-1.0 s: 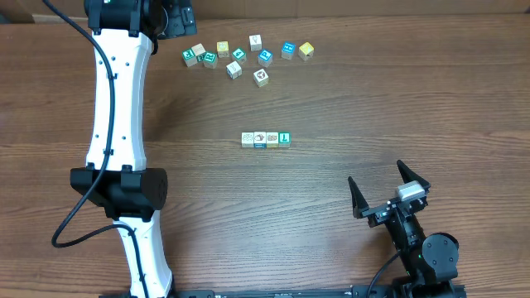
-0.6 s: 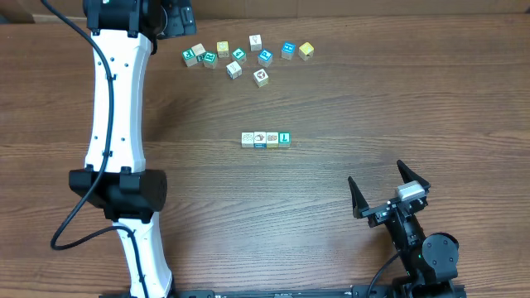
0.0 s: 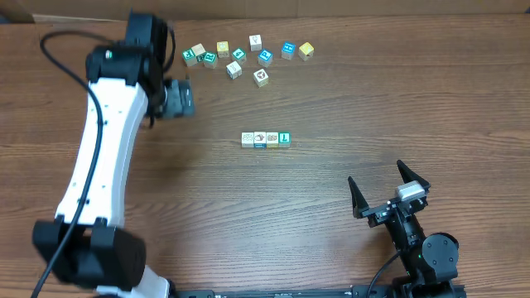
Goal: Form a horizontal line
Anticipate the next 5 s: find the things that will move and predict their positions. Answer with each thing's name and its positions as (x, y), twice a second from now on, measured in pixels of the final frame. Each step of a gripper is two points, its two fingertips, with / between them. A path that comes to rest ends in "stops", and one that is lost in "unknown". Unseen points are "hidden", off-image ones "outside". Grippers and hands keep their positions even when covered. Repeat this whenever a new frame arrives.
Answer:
robot's left gripper: (136, 117)/(182, 111) (127, 167)/(175, 160) (123, 179)/(172, 171) (124, 179)/(173, 172) (127, 137)/(174, 128) (131, 82)/(183, 74) (143, 125)/(191, 120) (121, 123)/(173, 118) (127, 145)/(176, 142) (125, 160)/(173, 159) (138, 165)/(183, 164)

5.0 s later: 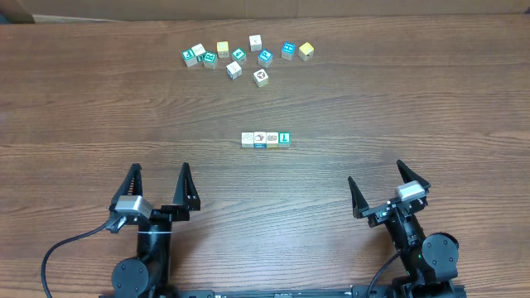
robot's left gripper: (138, 165)/(183, 164) (150, 176)/(192, 173) stops

